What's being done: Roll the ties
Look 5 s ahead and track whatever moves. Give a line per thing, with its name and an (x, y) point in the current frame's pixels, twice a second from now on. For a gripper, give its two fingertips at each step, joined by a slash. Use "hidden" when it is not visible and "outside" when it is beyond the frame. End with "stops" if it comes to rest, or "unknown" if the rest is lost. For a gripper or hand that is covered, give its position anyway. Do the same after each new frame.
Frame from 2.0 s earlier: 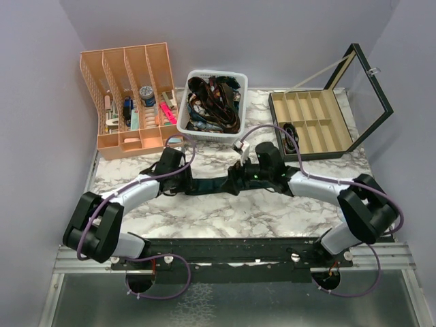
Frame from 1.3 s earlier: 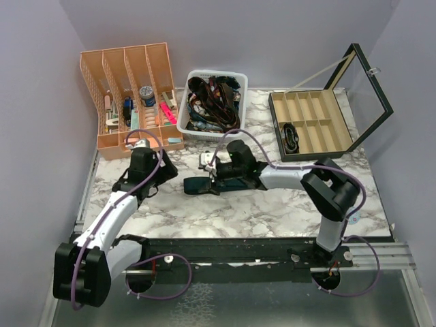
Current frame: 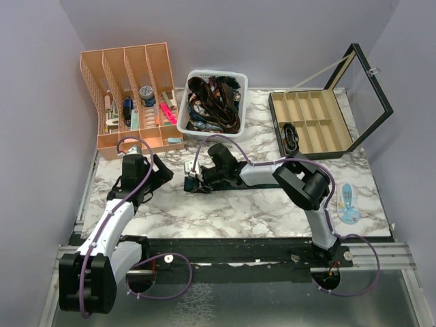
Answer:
robot's left gripper: (155, 183)/(172, 172) (155, 183)/(172, 172) (155, 184)/(171, 173) (157, 183)/(173, 173) (157, 182)/(174, 172) (160, 184)/(176, 174) (164, 187)/(179, 178) (166, 186)/(180, 178) (171, 185)/(184, 179) (176, 189)/(187, 183) (181, 187)/(189, 182)
robot's right gripper: (191, 192)/(189, 184) (183, 201)/(182, 190) (185, 200)/(184, 178) (200, 161)/(216, 152) (209, 179)/(222, 181) (203, 182)/(215, 182) (202, 186)/(209, 186) (202, 185)/(207, 185) (205, 184)/(210, 184) stops

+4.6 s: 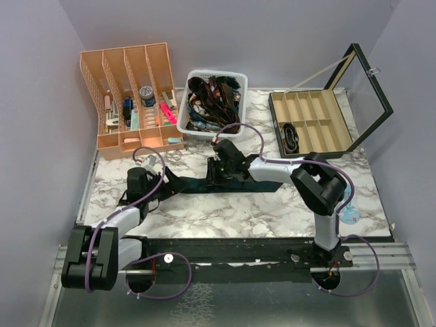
dark teal tie: (227, 185) (227, 185) (228, 184) (227, 183) (226, 183) (229, 183) (234, 183) (239, 184) stops
robot's left gripper: (177, 188)/(188, 182) (181, 187)/(189, 182) (184, 186)/(187, 184) (188, 182)/(189, 182) (184, 179)/(186, 179) (185, 178)/(186, 178) (192, 176)/(194, 176) (203, 175)/(205, 176) (206, 176)/(208, 177) (215, 179)/(220, 181) (221, 176)/(237, 182)
robot's right gripper: (206, 184)/(209, 183) (206, 184)/(209, 183) (206, 183)/(209, 183) (204, 184)/(209, 183) (208, 171)/(215, 170) (230, 177)/(236, 176) (231, 179)/(237, 177) (233, 179)/(240, 177) (243, 173)/(251, 174) (256, 164)/(266, 168) (251, 168)/(262, 171)

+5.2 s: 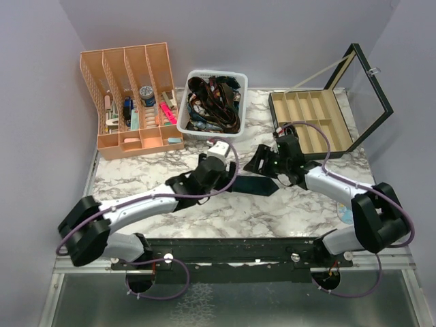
dark teal tie: (240, 184) (239, 183) (238, 183) (239, 182) (239, 182) (239, 182) (238, 183) (238, 183) (235, 185) (221, 192) (218, 193)
robot's left gripper: (215, 171)/(234, 177) (184, 176)/(203, 173) (188, 177)/(205, 173) (190, 178)/(207, 174) (191, 178)/(207, 174) (182, 177)/(198, 170) (175, 179)/(192, 171) (173, 180)/(190, 172) (171, 180)/(187, 172) (165, 182)/(181, 173) (162, 188)/(178, 178)
robot's right gripper: (245, 168)/(256, 171) (229, 173)/(240, 176) (226, 177)/(232, 178) (227, 177)/(232, 177) (228, 176)/(236, 174) (222, 177)/(231, 161) (212, 188)/(217, 167) (209, 189)/(213, 169) (206, 190)/(207, 178) (189, 210)/(187, 191) (195, 194)/(202, 172)

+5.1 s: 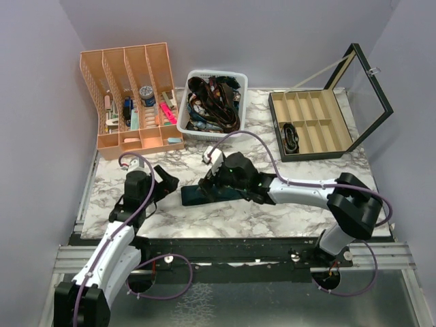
robot's left gripper: (161, 189)/(177, 179) (164, 193)/(179, 183) (168, 193)/(182, 184) (169, 196)/(184, 188) (173, 197)/(187, 189) (176, 196)/(189, 189) (178, 195)/(190, 190) (179, 195)/(190, 191) (180, 198)/(190, 193) (183, 197)/(193, 194) (187, 196)/(196, 191)
robot's right gripper: (198, 190)/(210, 171) (208, 197)/(218, 195) (202, 195)/(215, 193) (198, 189)/(210, 187) (204, 188)/(211, 187) (208, 191)/(213, 191) (206, 192)/(213, 191) (205, 191)/(213, 189) (209, 192)/(213, 191) stops

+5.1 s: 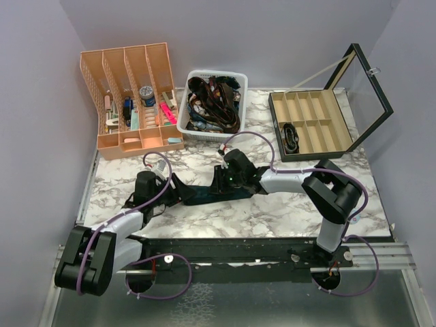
dark teal tie: (218, 193) (218, 193) (218, 193) (218, 193) (219, 193) (222, 192) (228, 189) (235, 189) (242, 189) (249, 189) (253, 188)
robot's left gripper: (187, 196)/(196, 191) (185, 198)/(195, 191) (188, 199)/(197, 192) (191, 199)/(197, 194) (192, 195)/(194, 195) (192, 187)/(194, 187) (201, 181)/(203, 182) (212, 180)/(214, 181) (220, 179)/(222, 180) (227, 182)/(231, 184) (237, 180)/(246, 183)
robot's right gripper: (210, 191)/(213, 190) (210, 191)/(214, 190) (210, 191)/(214, 191) (210, 192)/(213, 191) (207, 193)/(212, 192) (211, 188)/(217, 187) (235, 183)/(240, 183) (241, 185)/(245, 186) (241, 186)/(245, 187) (243, 186)/(248, 188) (252, 180)/(258, 184)

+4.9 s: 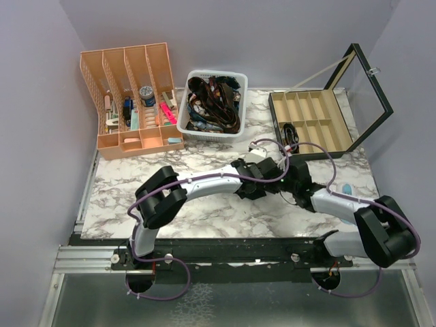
robot's left gripper: (234, 181)/(242, 184) (245, 177)/(258, 182) (249, 173)/(264, 178) (225, 157)/(243, 159) (224, 166)/(241, 166) (230, 171)/(247, 172) (234, 177)/(250, 178) (239, 180)/(254, 182) (243, 186)/(256, 186) (248, 187)/(254, 187) (249, 188)/(252, 188)
robot's right gripper: (248, 181)/(254, 184) (265, 183)/(272, 188) (270, 174)/(283, 181) (253, 170)/(267, 175) (253, 176)/(262, 179) (261, 186)/(269, 187) (265, 190)/(274, 191) (267, 191)/(274, 192) (267, 191)/(274, 192) (267, 191)/(274, 192) (260, 182)/(275, 183)

